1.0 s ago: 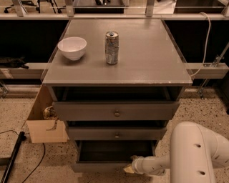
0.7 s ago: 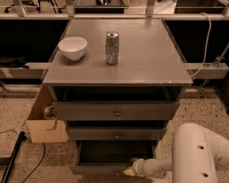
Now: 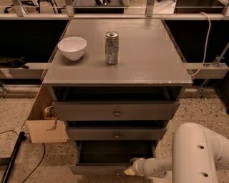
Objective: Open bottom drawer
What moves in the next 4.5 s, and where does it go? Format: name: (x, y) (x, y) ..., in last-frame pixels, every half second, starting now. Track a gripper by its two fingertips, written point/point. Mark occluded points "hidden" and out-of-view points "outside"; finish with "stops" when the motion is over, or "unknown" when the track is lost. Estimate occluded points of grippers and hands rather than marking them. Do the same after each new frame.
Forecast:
robot gripper: (124, 172)/(130, 160) (124, 172)/(131, 160) (124, 172)/(131, 160) (123, 172)/(131, 160) (123, 172)/(130, 160) (123, 174)/(130, 163) (124, 177)/(130, 165) stops

